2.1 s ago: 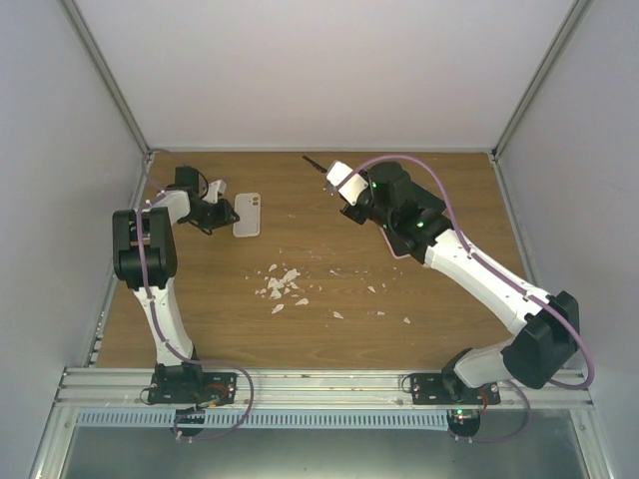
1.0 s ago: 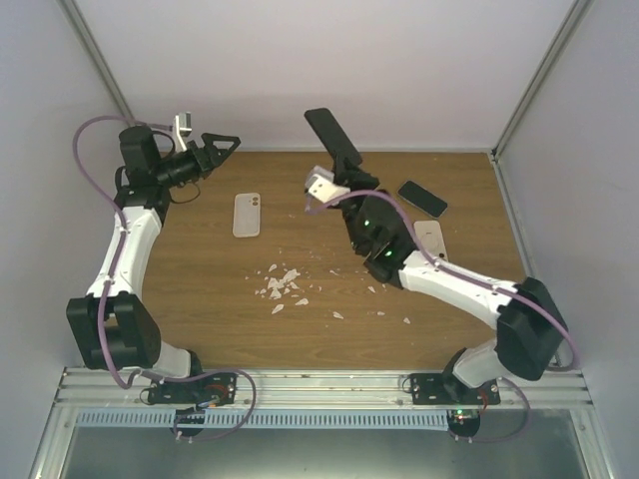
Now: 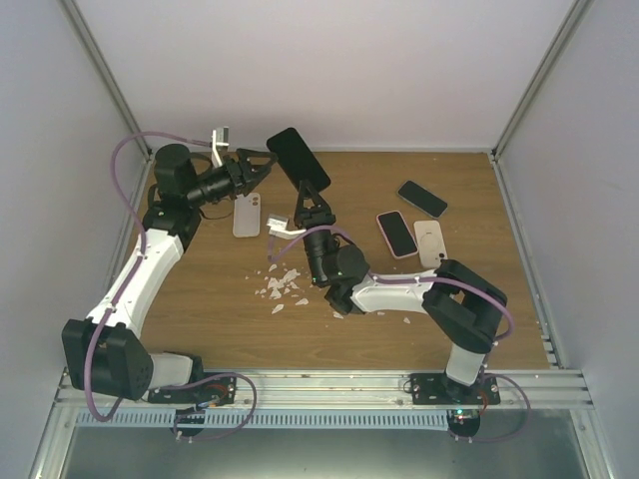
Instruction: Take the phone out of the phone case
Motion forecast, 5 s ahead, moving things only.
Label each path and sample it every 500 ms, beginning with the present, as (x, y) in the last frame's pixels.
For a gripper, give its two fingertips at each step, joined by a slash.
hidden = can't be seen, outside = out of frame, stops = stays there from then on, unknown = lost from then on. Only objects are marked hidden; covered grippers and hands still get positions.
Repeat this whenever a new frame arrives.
black phone: (299, 160) (288, 162) (282, 166) (270, 166) (246, 165) (242, 208) (240, 241) (239, 263) (241, 273) stops
robot's left gripper: (270, 168)/(276, 157) (275, 167)/(278, 161) (276, 163)/(277, 162) (265, 160)/(265, 159) (240, 158)/(241, 158) (238, 200)/(239, 201) (237, 236)/(237, 236) (237, 260)/(238, 259) (237, 269)/(241, 266) (233, 268)/(241, 262) (213, 242)/(235, 238)
robot's right gripper: (304, 182)/(305, 181) (293, 184)/(293, 183) (290, 187)/(290, 186) (294, 195)/(304, 183) (323, 193)/(343, 174) (394, 176)/(430, 150) (403, 218)/(435, 191) (401, 221)/(432, 195) (396, 225)/(425, 200) stops

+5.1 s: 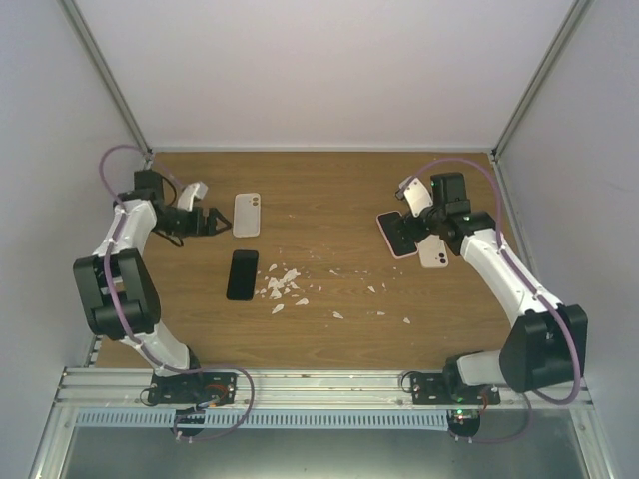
pink phone case: (397, 234) (397, 234) (397, 234) (397, 234) (397, 234) (395, 237) (392, 245) (376, 255) (349, 260) (327, 269) (322, 260)
blue phone with black screen: (397, 234) (397, 234) (397, 234) (397, 234) (397, 234) (395, 237) (392, 245) (376, 255) (349, 260) (327, 269) (322, 260)
robot's left gripper: (207, 228)/(230, 226) (187, 191)/(219, 196) (174, 175)/(209, 183) (180, 172)/(214, 179) (183, 172)/(215, 178) (182, 172)/(214, 177) (186, 172)/(217, 180) (212, 184)/(236, 192) (265, 227)/(280, 236) (288, 248)/(298, 259) (301, 262)/(307, 270)
robot's right gripper: (393, 226)/(422, 204) (383, 233)/(411, 215) (386, 227)/(413, 214) (383, 234)/(409, 223) (381, 239)/(407, 227) (381, 240)/(402, 229) (381, 253)/(399, 236) (368, 265)/(375, 238) (348, 273)/(343, 243) (333, 283)/(320, 254) (329, 282)/(315, 254)

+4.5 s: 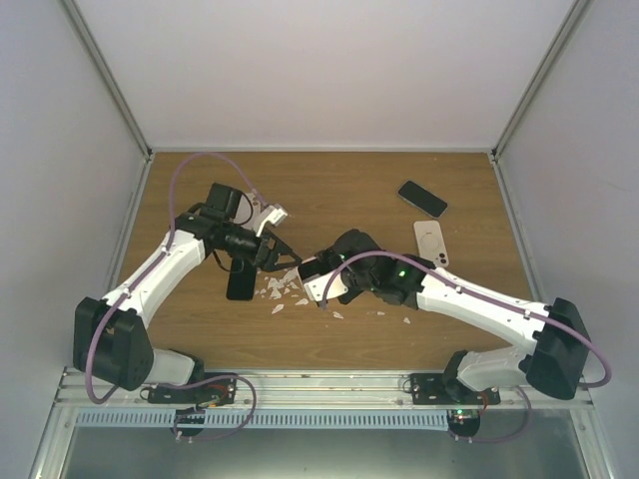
pink phone case: (327, 269) (322, 259) (316, 249) (309, 218) (306, 191) (303, 185) (300, 185) (308, 188) (337, 196) (346, 213) (348, 223)
blue phone with black screen: (327, 269) (322, 259) (316, 249) (309, 218) (306, 191) (303, 185) (300, 185) (308, 188) (337, 196) (346, 213) (348, 223)
robot's left gripper: (291, 251)/(301, 262) (303, 262)/(307, 269) (304, 257)/(305, 258) (283, 217)/(285, 218) (282, 204)/(283, 205) (277, 203)/(278, 205) (276, 202)/(276, 204) (277, 206)/(279, 213) (287, 204)/(289, 221) (308, 242)/(309, 255) (317, 249)/(318, 259)
robot's right gripper: (331, 283)/(319, 254) (329, 281)/(315, 253) (329, 275)/(317, 237) (336, 219)/(350, 174) (359, 201)/(382, 167) (344, 190)/(351, 171) (315, 174)/(317, 165) (315, 176)/(315, 175) (349, 187)/(349, 185) (355, 203)/(354, 202) (356, 218)/(355, 217)

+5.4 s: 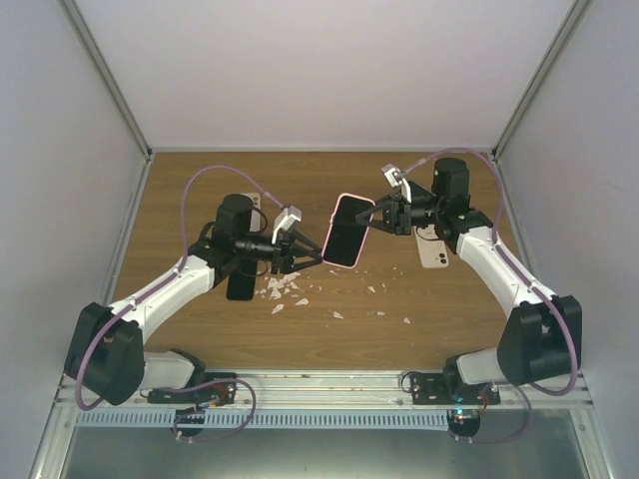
pink phone case: (348, 231) (348, 231) (347, 231) (344, 233) (342, 234) (339, 236) (335, 239) (330, 242) (321, 229) (306, 218) (298, 220)
blue phone with black screen: (348, 231) (348, 231) (347, 231) (344, 233) (342, 234) (339, 236) (335, 239) (330, 242) (321, 229) (306, 218) (298, 220)
robot's left gripper: (320, 251)/(321, 260) (319, 252)/(321, 257) (319, 254)/(320, 255) (318, 254)/(319, 256) (318, 254)/(319, 256) (319, 251)/(321, 254) (325, 236)/(326, 242) (325, 238)/(325, 240) (311, 219)/(311, 219) (297, 215)/(298, 214) (287, 220)/(288, 218)
robot's right gripper: (357, 218)/(356, 217) (356, 218)/(355, 217) (355, 220)/(355, 218) (351, 223)/(350, 221) (348, 222)/(347, 221) (343, 226)/(342, 225) (344, 228)/(343, 227) (337, 232)/(336, 231) (336, 228)/(334, 220) (341, 211)/(355, 194) (313, 229)/(329, 202)

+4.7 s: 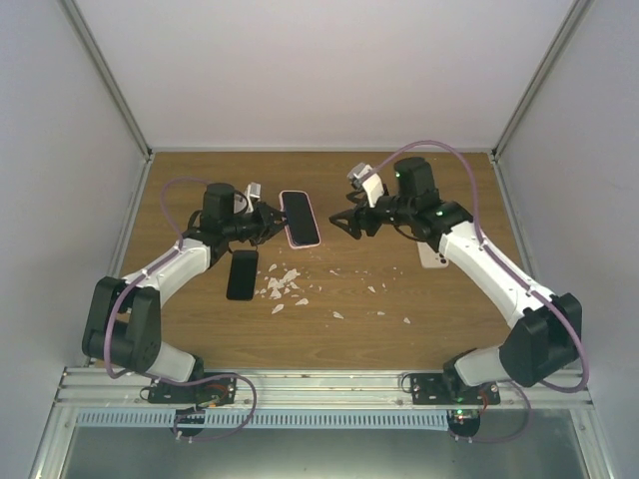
pink phone case: (300, 220) (297, 220) (293, 220) (287, 217) (283, 218) (281, 219) (281, 218) (278, 218) (285, 210) (296, 199) (302, 207)
blue phone with black screen: (300, 220) (297, 220) (293, 220) (287, 217) (284, 217) (283, 218) (287, 215) (311, 176) (342, 156) (373, 152) (377, 154)
robot's left gripper: (291, 220)/(292, 218) (287, 221)/(288, 219) (285, 220)/(286, 218) (282, 216)/(283, 214) (281, 219)/(282, 217) (281, 218)/(282, 216) (282, 217)/(282, 216) (283, 213)/(284, 211) (268, 218)/(269, 217) (289, 198)/(291, 197) (295, 210)/(296, 209)
robot's right gripper: (331, 219)/(348, 198) (298, 237)/(312, 208) (292, 237)/(302, 216) (293, 230)/(302, 211) (296, 224)/(300, 212) (298, 218)/(299, 215) (301, 217)/(302, 214) (311, 206)/(312, 204) (372, 155)/(375, 153) (390, 167)/(393, 166) (391, 169)/(393, 168)

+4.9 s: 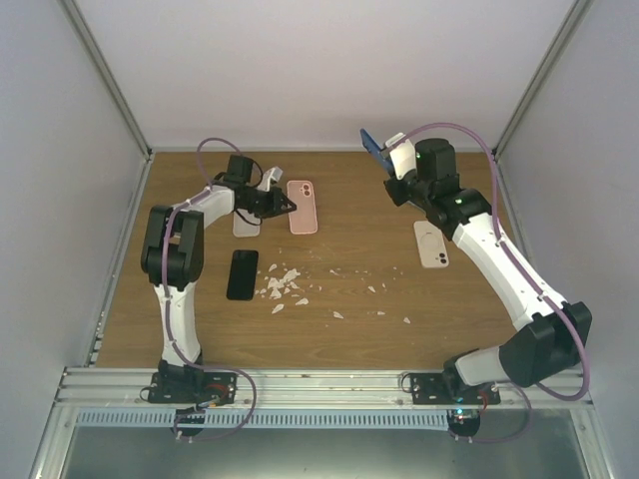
blue phone with black screen: (377, 153) (374, 159) (372, 164) (373, 162) (374, 156) (363, 154) (334, 159) (304, 164) (279, 171) (261, 182) (244, 193)
robot's left gripper: (295, 209)/(296, 208) (292, 212)/(293, 212) (289, 211)/(290, 211) (280, 212)/(289, 211) (272, 192)/(291, 191) (254, 148)/(276, 150) (227, 141)/(245, 143) (218, 186)/(226, 182) (228, 213)/(228, 203) (220, 209)/(217, 196) (219, 201)/(215, 191)
robot's right gripper: (391, 168)/(393, 167) (387, 174)/(389, 172) (385, 178)/(387, 177) (383, 179)/(385, 177) (387, 173)/(389, 171) (399, 162)/(401, 160) (400, 140)/(402, 138) (338, 163)/(339, 161) (294, 192)/(295, 191) (270, 205)/(269, 204) (256, 207)/(256, 205)

